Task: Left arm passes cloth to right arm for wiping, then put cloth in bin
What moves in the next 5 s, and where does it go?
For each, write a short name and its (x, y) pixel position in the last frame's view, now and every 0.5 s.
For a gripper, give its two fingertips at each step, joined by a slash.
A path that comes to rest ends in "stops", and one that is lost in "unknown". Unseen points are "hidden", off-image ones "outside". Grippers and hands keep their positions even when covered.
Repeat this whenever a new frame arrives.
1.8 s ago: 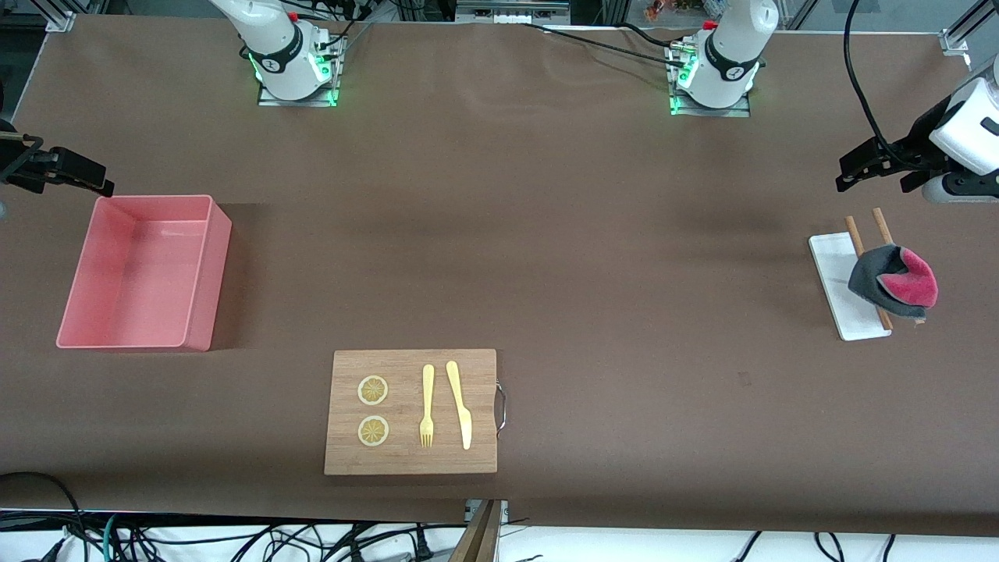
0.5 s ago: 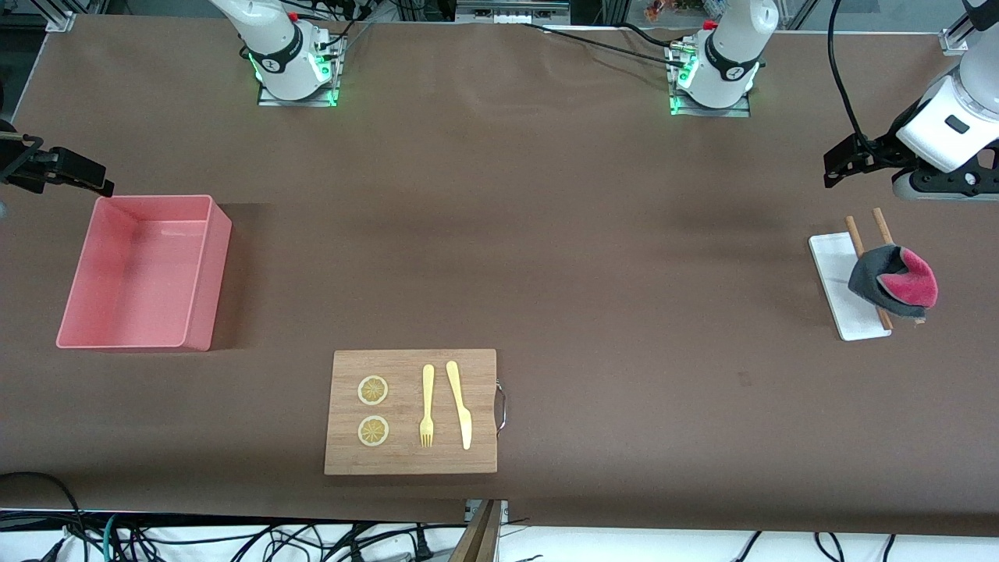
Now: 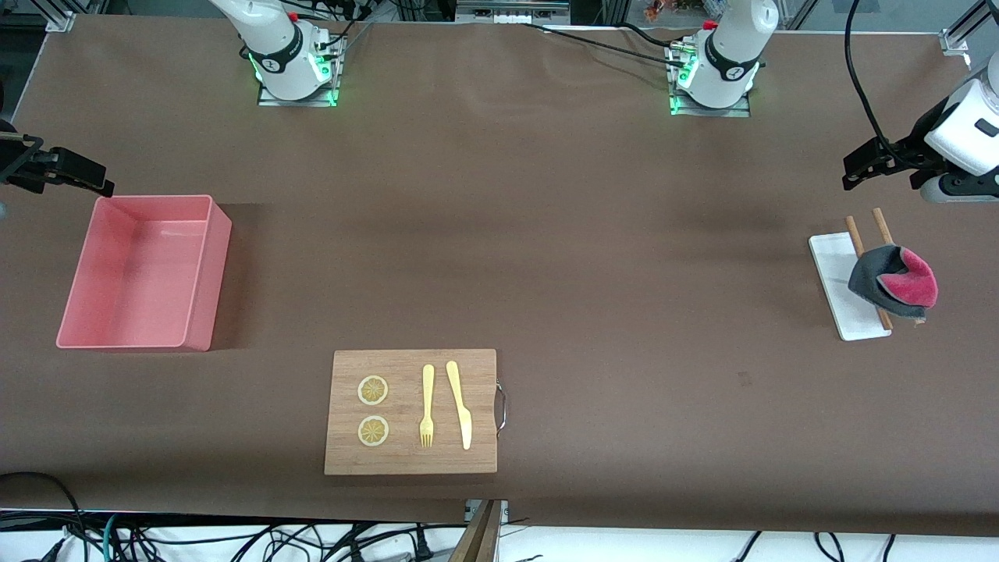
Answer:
pink and grey cloth: (893, 281) (893, 281) (893, 281) (893, 281) (893, 281) (893, 281) (881, 286) (867, 291) (803, 291) (597, 275) (475, 266)
robot's left gripper: (849, 183)/(913, 181) (869, 218)/(929, 211) (900, 270)/(951, 259) (904, 275)/(952, 265) (909, 277)/(950, 271) (923, 275)/(938, 274) (930, 275)/(931, 275) (947, 275)/(948, 275) (834, 270)/(835, 270) (575, 242)/(576, 242) (405, 223)/(406, 223)
robot's right gripper: (45, 188)/(109, 191) (45, 188)/(109, 192) (45, 188)/(108, 192) (45, 188)/(108, 192) (45, 189)/(108, 192) (45, 190)/(108, 193) (51, 191)/(115, 194) (75, 201)/(137, 202) (99, 217)/(158, 216) (173, 243)/(225, 248) (243, 262)/(288, 274)

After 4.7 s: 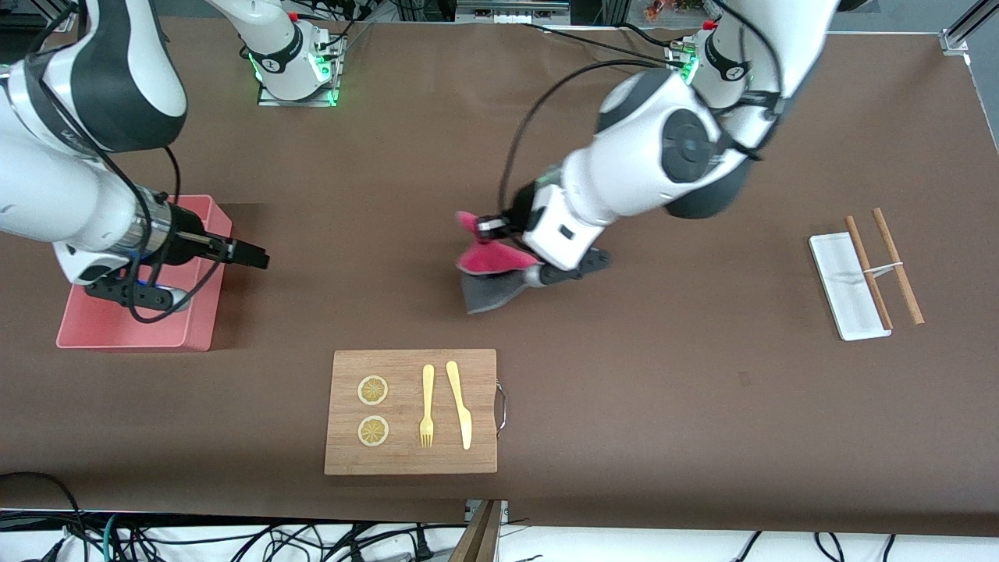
pink and grey cloth: (495, 267) (456, 264) (417, 261) stops
robot's left gripper: (482, 236)/(484, 235) (387, 224)/(388, 223) stops
robot's right gripper: (214, 253)/(262, 263) (262, 267)/(305, 283) (287, 264)/(327, 283) (317, 247)/(354, 273) (332, 216)/(364, 249) (331, 200)/(354, 240) (351, 206)/(360, 252) (376, 209)/(378, 256) (389, 201)/(392, 248) (389, 189)/(394, 237) (392, 173)/(400, 219)

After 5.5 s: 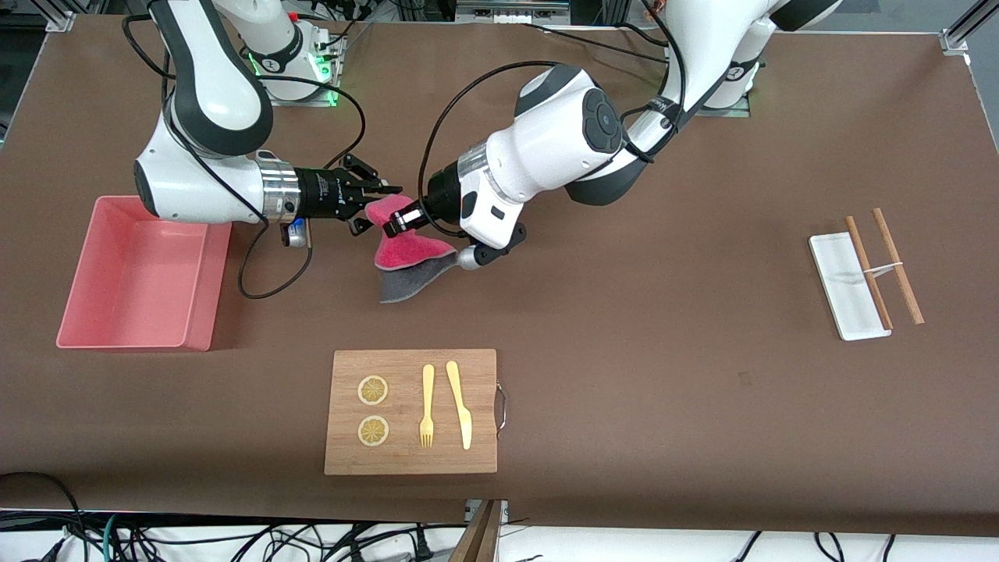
pink and grey cloth: (412, 253) (410, 252) (397, 242) (382, 226) (405, 237) (398, 235) (364, 243) (297, 273) (300, 293) (335, 302) (408, 292)
robot's left gripper: (387, 229)/(388, 228) (387, 229)/(388, 229) (383, 235)/(397, 229) (395, 262)/(429, 241) (502, 310)/(533, 282) (669, 253)/(716, 237) (799, 224)/(859, 217) (822, 228)/(884, 219) (823, 229)/(881, 218) (814, 231)/(872, 222) (791, 234)/(850, 229)
robot's right gripper: (401, 191)/(403, 201) (401, 197)/(401, 198) (377, 199)/(378, 199) (374, 197)/(375, 197) (383, 195)/(383, 195) (378, 210)/(378, 211) (300, 246)/(300, 247) (216, 272)/(216, 272) (251, 278)/(252, 278) (346, 271)/(346, 271) (430, 259)/(431, 260)

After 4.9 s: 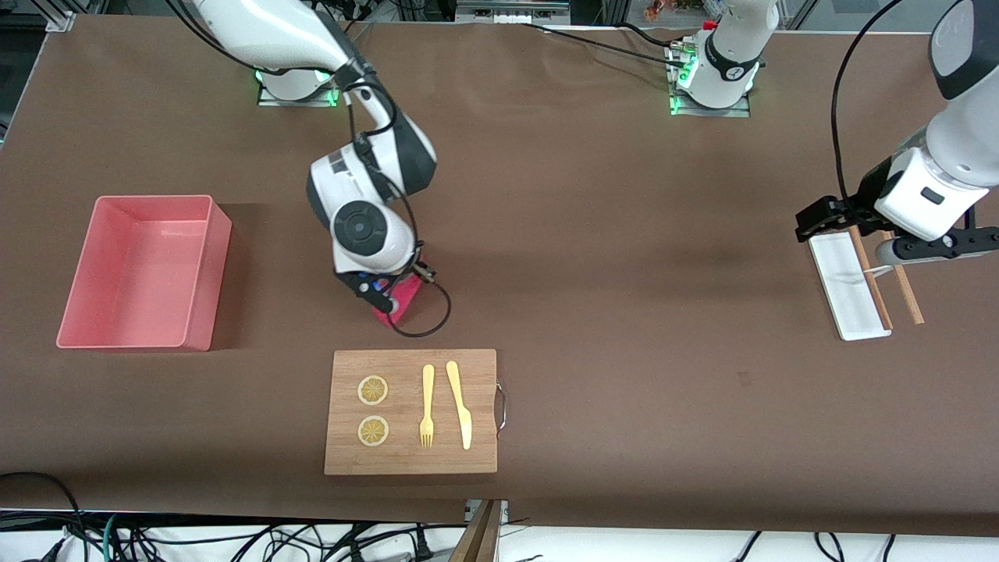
pink and grey cloth: (397, 295) (448, 280) (414, 279) (372, 281) (314, 282) (225, 273) (181, 246) (124, 232) (133, 255) (145, 263) (158, 271)
robot's left gripper: (799, 235)/(858, 229) (791, 237)/(852, 231) (803, 239)/(865, 232) (812, 238)/(876, 235) (825, 231)/(891, 233) stops
robot's right gripper: (415, 263)/(415, 264) (456, 252)/(457, 253) (375, 266)/(376, 266) (301, 280)/(301, 280) (248, 275)/(249, 275) (182, 251)/(183, 251) (115, 217)/(116, 217) (40, 198)/(41, 198) (73, 234)/(74, 234) (118, 266)/(128, 265) (68, 256)/(118, 250)

